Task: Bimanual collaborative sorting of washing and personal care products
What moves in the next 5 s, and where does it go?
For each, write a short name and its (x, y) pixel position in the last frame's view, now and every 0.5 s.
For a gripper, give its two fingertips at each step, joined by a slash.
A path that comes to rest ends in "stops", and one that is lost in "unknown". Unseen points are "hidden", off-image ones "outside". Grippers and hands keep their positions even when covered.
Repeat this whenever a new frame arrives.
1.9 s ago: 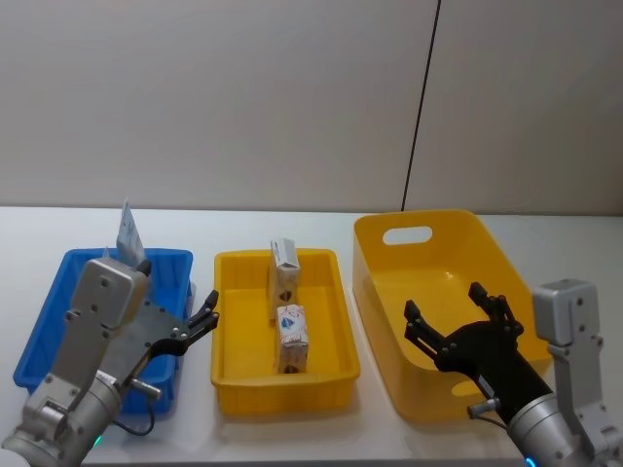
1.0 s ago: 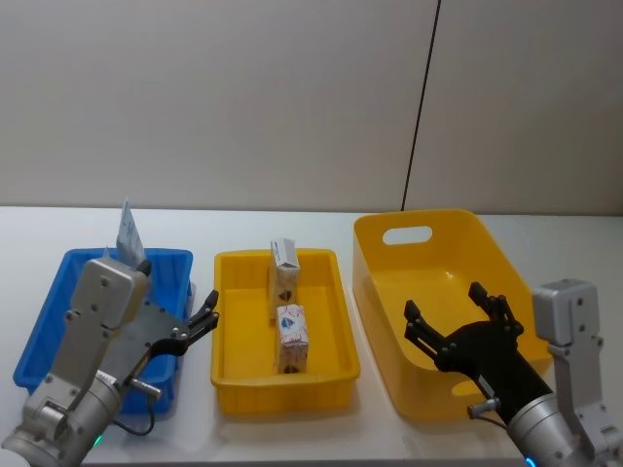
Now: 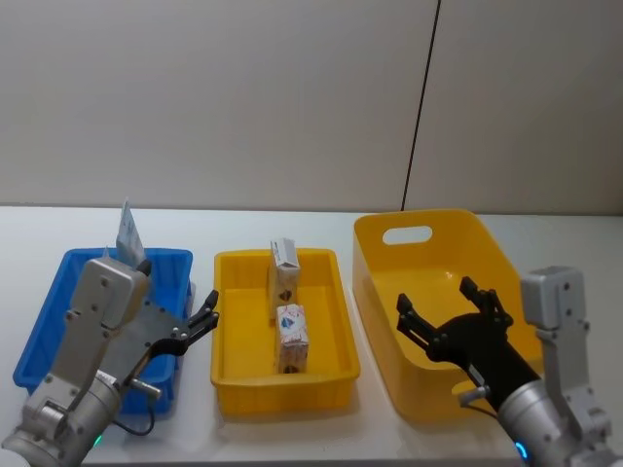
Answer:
small red-patterned white carton: (291, 340) (291, 340) (291, 340) (291, 340) (291, 340) (291, 340) (291, 340) (290, 339) (291, 329) (308, 288) (360, 253)
robot's right gripper: (400, 298)/(462, 281) (359, 287)/(418, 270) (316, 284)/(375, 269) (288, 289)/(348, 279) (269, 301)/(329, 292) (261, 313)/(320, 304) (262, 321)/(318, 312) (270, 325)/(300, 320) (275, 318)/(292, 316) (290, 270)/(306, 268) (349, 217)/(367, 216)

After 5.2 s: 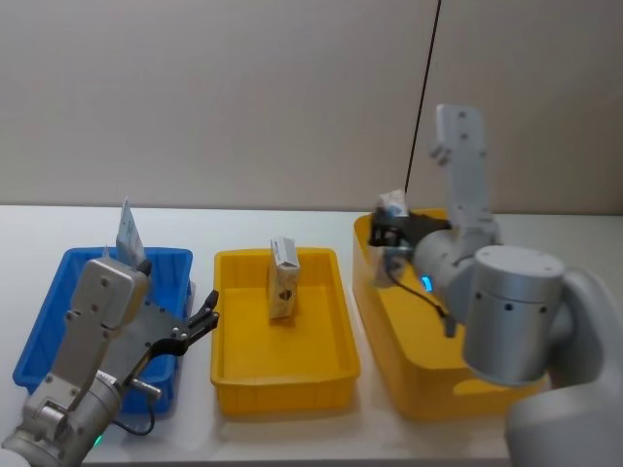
small red-patterned white carton: (389, 239) (455, 251) (463, 314) (473, 361) stops
robot's left gripper: (151, 265)/(214, 296) (151, 265)/(214, 296) (151, 265)/(214, 296) (151, 265)/(214, 296) (151, 265)/(214, 296) (144, 264)/(207, 294) (111, 262)/(176, 286) (78, 269)/(145, 285) (82, 286)/(145, 297) (96, 290)/(139, 296) (108, 290)/(130, 293)
robot's right gripper: (385, 210)/(403, 210) (450, 222)/(468, 222) (454, 227)/(498, 229) (438, 221)/(503, 216) (414, 238)/(479, 218) (403, 264)/(466, 238) (399, 273)/(462, 245) stops

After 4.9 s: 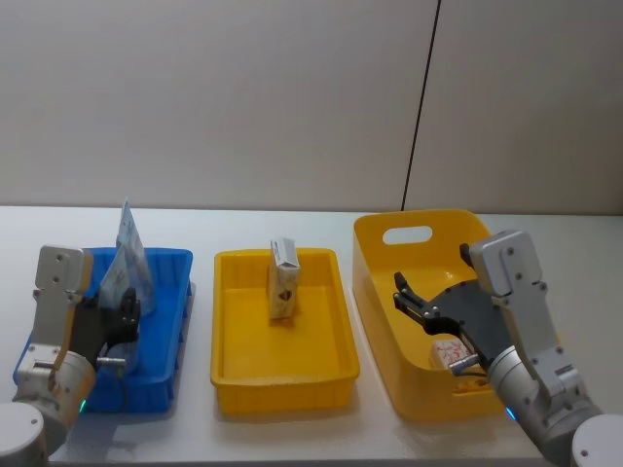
light blue tube with white cap: (119, 312) (127, 292) (156, 243) (206, 203) (244, 190) (262, 188) (268, 188) (269, 188) (268, 188) (265, 189) (282, 184)
robot's left gripper: (107, 291)/(131, 294) (117, 267)/(135, 270) (150, 215)/(165, 220) (203, 174)/(218, 180) (242, 163)/(256, 170) (260, 161)/(274, 169) (266, 161)/(279, 169) (268, 161)/(281, 169) (268, 161)/(282, 169) (263, 156)/(290, 172) (251, 149)/(302, 180)
robot's right gripper: (398, 276)/(460, 248) (398, 276)/(460, 248) (395, 277)/(458, 248) (368, 283)/(426, 249) (334, 287)/(387, 245) (319, 280)/(368, 233) (299, 261)/(344, 211) (273, 245)/(315, 194) (255, 235)/(286, 197) (253, 220)/(266, 205) (264, 211)/(271, 203)

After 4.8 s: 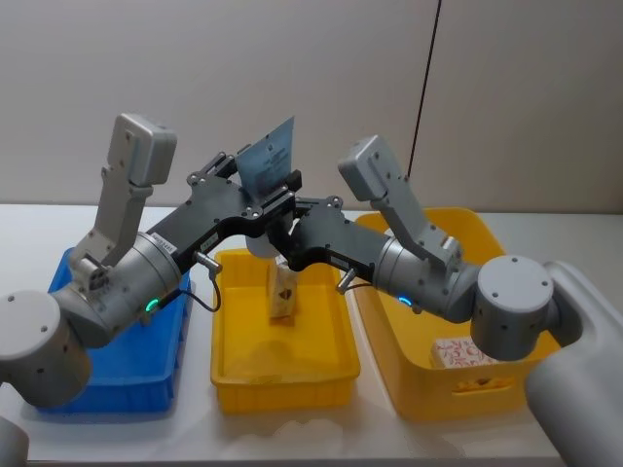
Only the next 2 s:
light blue tube with white cap: (267, 188) (305, 179) (378, 184) (435, 203) (427, 256)
robot's right gripper: (257, 214)/(265, 205) (290, 203)/(297, 196) (366, 200)/(374, 195) (429, 217)/(444, 210) (434, 231)/(478, 212)

